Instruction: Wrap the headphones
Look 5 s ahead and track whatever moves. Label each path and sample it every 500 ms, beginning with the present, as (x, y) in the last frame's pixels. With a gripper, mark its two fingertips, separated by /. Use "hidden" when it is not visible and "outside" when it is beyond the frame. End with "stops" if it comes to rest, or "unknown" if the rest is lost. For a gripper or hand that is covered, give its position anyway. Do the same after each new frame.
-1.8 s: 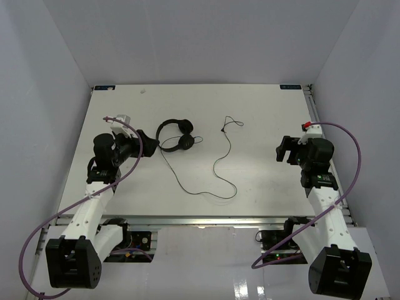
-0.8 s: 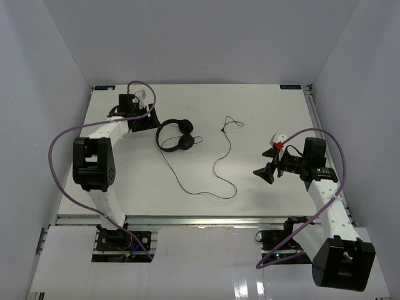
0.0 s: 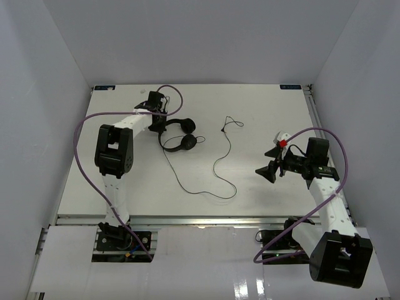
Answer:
black headphones: (178, 134) (176, 134) (175, 121) (176, 114) (171, 112) (167, 117) (171, 143) (184, 153) (202, 154) (213, 157) (222, 157)
thin black headphone cable: (207, 161) (207, 161) (206, 156) (207, 153) (208, 152) (213, 154) (226, 151) (230, 147) (230, 146) (228, 145) (228, 143)
robot's left gripper: (160, 132)/(161, 132) (153, 129)/(154, 129) (149, 118)/(150, 117) (153, 119)/(154, 119) (153, 117)/(153, 117) (144, 121)/(145, 121) (145, 142)/(146, 142) (166, 147)/(166, 147) (185, 143)/(186, 143) (197, 144)/(198, 144) (202, 143)/(202, 143)
robot's right gripper: (255, 170)/(264, 154) (232, 172)/(238, 157) (180, 174)/(182, 155) (169, 173)/(171, 153) (166, 165)/(167, 160) (191, 158)/(191, 158) (233, 122)/(233, 122) (224, 103)/(224, 103) (205, 115)/(205, 115) (201, 117)/(201, 117) (204, 114)/(204, 114)

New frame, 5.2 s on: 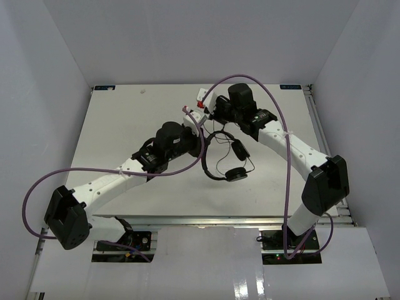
black headphones: (226, 156) (227, 154) (226, 149) (223, 127) (217, 104) (194, 89) (166, 76) (147, 78) (162, 111) (187, 148) (195, 153)
thin black headphone cable: (228, 141) (229, 138) (232, 139) (228, 147) (225, 141) (217, 136) (208, 132) (201, 125) (200, 132) (211, 141) (218, 136)
robot's left gripper: (209, 141)/(209, 141) (211, 138)/(211, 138) (207, 133)/(208, 133) (200, 116)/(201, 116) (192, 94)/(193, 94) (171, 77)/(172, 76) (131, 68)/(132, 68) (120, 83)/(120, 82) (141, 113)/(142, 113) (171, 143)/(171, 143) (181, 148)/(181, 148)
robot's right gripper: (207, 112)/(207, 112) (219, 104)/(219, 104) (223, 110)/(223, 110) (212, 135)/(212, 135) (198, 140)/(198, 139) (195, 154)/(194, 154) (202, 166)/(202, 166) (205, 144)/(205, 144) (198, 130)/(198, 130) (201, 112)/(201, 112) (209, 104)/(209, 104)

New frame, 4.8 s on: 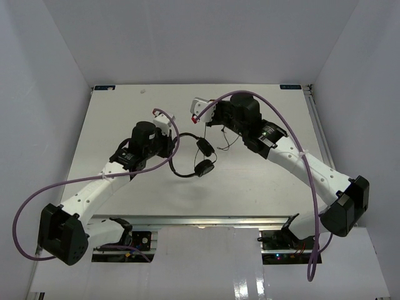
black headphones: (193, 154) (198, 150) (203, 144) (206, 119) (210, 94) (187, 73) (160, 79) (180, 130) (197, 155) (206, 140) (213, 107)
thin black headphone cable: (217, 137) (219, 133) (221, 131) (216, 127) (208, 115) (200, 103) (190, 120) (203, 144) (217, 148) (219, 137) (218, 122)
robot's left gripper: (174, 145)/(175, 145) (184, 151)/(184, 151) (184, 132)/(185, 133) (185, 111)/(186, 111) (185, 86)/(186, 86) (151, 56)/(152, 56) (134, 76)/(135, 75) (153, 123)/(154, 123) (182, 150)/(183, 151) (190, 144)/(191, 145) (190, 89)/(191, 89)
robot's right gripper: (210, 102)/(210, 102) (209, 107)/(209, 107) (217, 109)/(217, 109) (198, 128)/(198, 128) (187, 142)/(187, 142) (195, 168)/(195, 168) (203, 159)/(203, 159) (204, 130)/(204, 130) (221, 104)/(221, 104) (223, 109)/(223, 109) (199, 147)/(199, 146)

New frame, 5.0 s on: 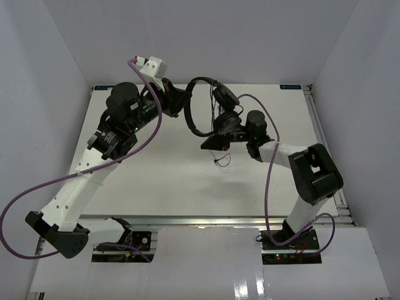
black headphones: (213, 107) (179, 76) (171, 88) (191, 140) (204, 154) (212, 129) (207, 83) (197, 96) (199, 131) (213, 156) (213, 150)
thin black headphone cable: (218, 122) (203, 110) (201, 117) (215, 140) (222, 143) (221, 130) (213, 101) (208, 105) (210, 132) (221, 153) (221, 145)
robot's left gripper: (191, 93)/(191, 93) (163, 48)/(164, 48) (138, 77)/(139, 77) (174, 129)/(175, 129) (189, 142)/(189, 143) (196, 125)/(197, 125) (182, 77)/(183, 77) (161, 75)/(162, 75) (182, 120)/(183, 120) (201, 143)/(202, 143) (203, 136)/(204, 136)
robot's right gripper: (201, 146)/(201, 146) (198, 167)/(198, 166) (200, 158)/(200, 158) (213, 121)/(213, 121) (233, 107)/(233, 107) (221, 126)/(221, 126) (205, 144)/(205, 144) (205, 145)/(205, 145) (213, 126)/(213, 126) (222, 125)/(222, 125) (221, 131)/(221, 131)

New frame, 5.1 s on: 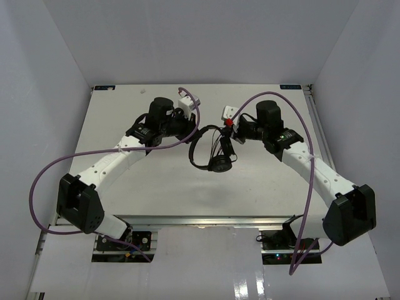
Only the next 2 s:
black headphones: (212, 149) (201, 144) (191, 141) (180, 140) (176, 139)
thin black headphone cable: (221, 144) (206, 139) (194, 137) (184, 135) (181, 134)
robot's left gripper: (201, 134)/(201, 134) (183, 136)/(184, 136) (173, 135)/(174, 135) (159, 137)/(160, 137) (145, 137)/(162, 136)
robot's right gripper: (219, 132)/(219, 132) (210, 145)/(212, 139) (222, 141)/(227, 129) (231, 155)/(239, 140) (238, 152)/(251, 140)

